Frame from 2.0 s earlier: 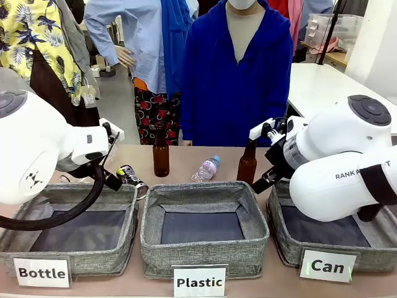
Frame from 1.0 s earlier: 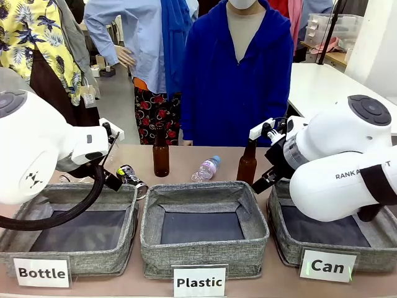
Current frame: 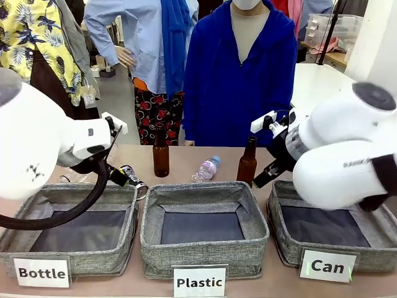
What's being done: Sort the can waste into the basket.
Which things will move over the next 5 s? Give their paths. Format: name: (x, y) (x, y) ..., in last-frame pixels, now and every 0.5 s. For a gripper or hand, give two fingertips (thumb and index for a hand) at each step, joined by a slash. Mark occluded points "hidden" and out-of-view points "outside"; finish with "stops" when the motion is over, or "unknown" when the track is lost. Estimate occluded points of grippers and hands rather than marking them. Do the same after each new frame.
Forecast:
brown glass bottle: (161, 154) (161, 154) (161, 154) (161, 154) (161, 154) (161, 154) (161, 154) (161, 154) (163, 147) (139, 142) (101, 189)
hand on the left: (192, 145)/(189, 150) (192, 145)/(189, 150) (192, 145)/(189, 150) (192, 145)/(189, 150) (192, 145)/(189, 150) (185, 145)/(175, 151) (179, 145)/(162, 152) (172, 146)/(149, 153) (172, 150)/(154, 155) (141, 133)/(145, 150) (115, 172)/(92, 179)
robot's left gripper: (124, 185)/(102, 172) (104, 155)/(82, 157) outside outside outside outside outside outside outside outside outside
robot's right gripper: (276, 169)/(255, 184) (302, 158)/(276, 159) (358, 150)/(346, 128) outside outside outside (377, 162)/(360, 138) (351, 156)/(320, 144) (346, 151)/(314, 142) (325, 159)/(297, 155) (314, 171)/(288, 168)

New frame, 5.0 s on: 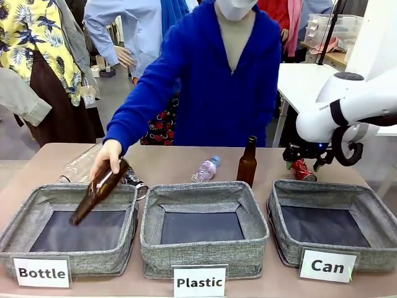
brown glass bottle: (101, 189) (105, 205) (110, 221) (113, 227) stops
brown glass bottle: (247, 166) (247, 166) (247, 166) (247, 166) (247, 166) (247, 166) (247, 166) (247, 166) (247, 166) (248, 160) (249, 145)
crushed red can: (303, 169) (303, 169) (303, 169) (302, 169) (304, 167) (315, 162) (333, 158) (350, 167) (355, 174) (347, 185) (329, 212)
hand on the left: (115, 172)/(92, 179) (141, 151)/(124, 154) (166, 129)/(156, 130) (185, 136)/(182, 138) (192, 145)/(189, 149) (188, 145)/(185, 150) (190, 146)/(187, 150) (193, 146)/(190, 150) (196, 145)/(192, 149) (202, 142)/(199, 146) (216, 135)/(215, 140)
hand on the right: outside outside outside outside outside outside outside outside (239, 137)/(242, 147) (242, 150)/(251, 167) (242, 136)/(243, 155)
robot's left gripper: outside outside outside outside outside/(14, 210) outside/(7, 207) stops
robot's right gripper: (314, 171)/(288, 168) (310, 172)/(286, 170) (299, 173)/(294, 173) (296, 172)/(296, 172) (298, 171)/(298, 171) (307, 164)/(307, 164) (318, 150)/(318, 150) (331, 179)/(331, 179) (336, 187)/(336, 187) (335, 173)/(338, 193) (334, 174)/(337, 192)

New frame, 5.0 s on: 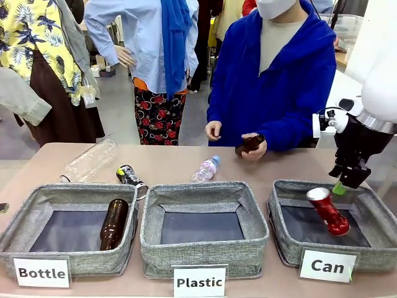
brown glass bottle: (249, 145) (196, 157) (143, 168) (105, 185) (87, 211) (76, 223) stops
crushed red can: (329, 212) (322, 215) (315, 219) (311, 221) stops
hand on the left: (216, 135)/(215, 140) (182, 144)/(175, 148) (148, 152)/(136, 156) (120, 165)/(104, 167) (101, 185)/(82, 181) (134, 154)/(121, 154) (190, 111)/(188, 118) outside (190, 145)/(186, 150) (181, 147)/(174, 151) (161, 150)/(147, 153)
hand on the right: (242, 136)/(243, 155) (241, 134)/(240, 148) (240, 132)/(238, 142) (239, 130)/(236, 138) (238, 130)/(234, 137) (240, 130)/(237, 137) (237, 128)/(233, 135) (223, 120)/(219, 128) (214, 117)/(210, 126) (212, 118)/(209, 127) (214, 121)/(211, 130)
robot's left gripper: outside/(7, 207) outside/(7, 207) outside/(7, 207) outside outside outside outside outside/(2, 230) outside (73, 175)/(46, 186) (100, 162)/(68, 168)
robot's right gripper: (334, 174)/(337, 192) (336, 176)/(334, 190) (354, 163)/(351, 149) (350, 155)/(348, 131) (351, 158)/(348, 136) stops

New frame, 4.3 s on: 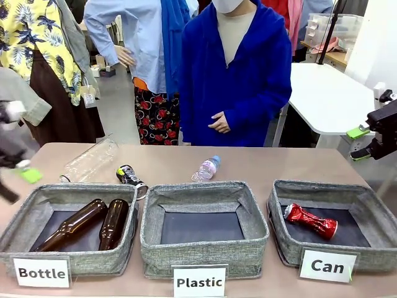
large clear plastic bottle: (91, 161) (91, 161) (91, 161) (91, 162) (91, 162) (107, 147) (166, 140) (179, 171) (192, 203) (202, 228) (202, 227)
hand on the left: (189, 145)/(185, 150) (169, 149)/(158, 152) (148, 153)/(130, 154) (128, 156)/(102, 155) (107, 160)/(74, 157) (123, 148)/(96, 138) (180, 136)/(151, 139) (197, 135)/(177, 140) (214, 134)/(203, 141) (228, 133)/(224, 142) outside
hand on the right: (212, 117)/(208, 126) (213, 120)/(210, 129) (215, 123)/(212, 131) (217, 126)/(214, 134) (218, 129)/(215, 137) (219, 130)/(216, 138) (230, 132)/(227, 139) (237, 132)/(233, 139) (243, 132)/(240, 140) (245, 131)/(243, 139) (231, 127)/(230, 134)
robot's left gripper: (39, 182)/(20, 200) (93, 168)/(63, 171) (100, 165)/(70, 169) (117, 153)/(96, 151) (106, 151)/(98, 143) (106, 151)/(98, 143) (95, 152)/(93, 144) (31, 149)/(36, 140) (11, 177)/(22, 164) (81, 145)/(78, 131) (111, 148)/(126, 128)

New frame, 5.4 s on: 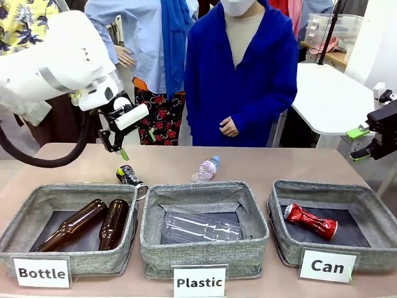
crushed black can: (132, 182) (132, 182) (132, 182) (132, 182) (132, 182) (133, 181) (126, 169) (95, 154) (79, 155) (81, 166) (145, 157)
small plastic bottle with blue cap: (206, 170) (206, 170) (206, 170) (206, 170) (206, 170) (207, 168) (220, 170) (219, 191) (212, 204) (206, 206) (198, 210)
hand on the left: outside outside outside (202, 147)/(199, 151) (206, 144)/(204, 150) (207, 144)/(205, 150) (206, 144)/(204, 150) (206, 144)/(204, 150) (204, 145)/(202, 150) (201, 146)/(199, 151) (194, 144)/(191, 150)
hand on the right: (220, 124)/(220, 130) (225, 126)/(224, 132) (230, 128)/(227, 134) (233, 133)/(230, 140) (229, 148)/(229, 159) (215, 151)/(220, 162) (229, 152)/(235, 165) (234, 162)/(239, 181) outside outside outside
robot's left gripper: (129, 159)/(154, 142) (128, 158)/(153, 141) (113, 170)/(139, 156) (114, 187)/(139, 176) (126, 189)/(145, 179) (128, 189)/(142, 183) (129, 183)/(137, 178) (91, 152)/(100, 146) (83, 183)/(92, 174) (82, 178)/(92, 169) (142, 168)/(149, 159)
robot's right gripper: (352, 158)/(349, 136) (352, 158)/(349, 136) (352, 158)/(349, 136) (352, 158)/(349, 136) (352, 158)/(349, 136) (352, 158)/(349, 136) (352, 158)/(349, 136) (352, 158)/(349, 136) (352, 158)/(349, 136) (352, 158)/(349, 136) (371, 157)/(367, 137)

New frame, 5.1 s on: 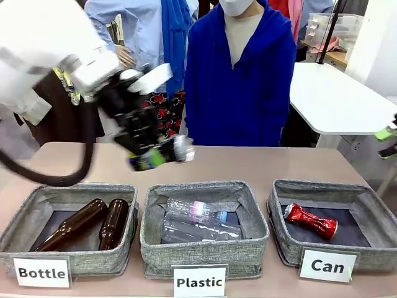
crushed black can: (161, 154) (285, 146) (333, 171) (341, 180) (332, 194) (320, 215) (312, 228) stops
robot's left gripper: (169, 163)/(176, 154) (297, 159)/(297, 151) (348, 185)/(344, 177) (347, 187)/(342, 176) (347, 194)/(340, 176) (345, 189)/(336, 167) (319, 149)/(301, 140) (217, 134)/(199, 136) (130, 129)/(127, 146) (86, 157)/(90, 177) (100, 149)/(102, 169)
robot's right gripper: (384, 157)/(380, 139) outside outside outside outside outside outside (355, 155)/(348, 139) (291, 161)/(290, 138) (281, 150)/(284, 122) (280, 153)/(282, 126)

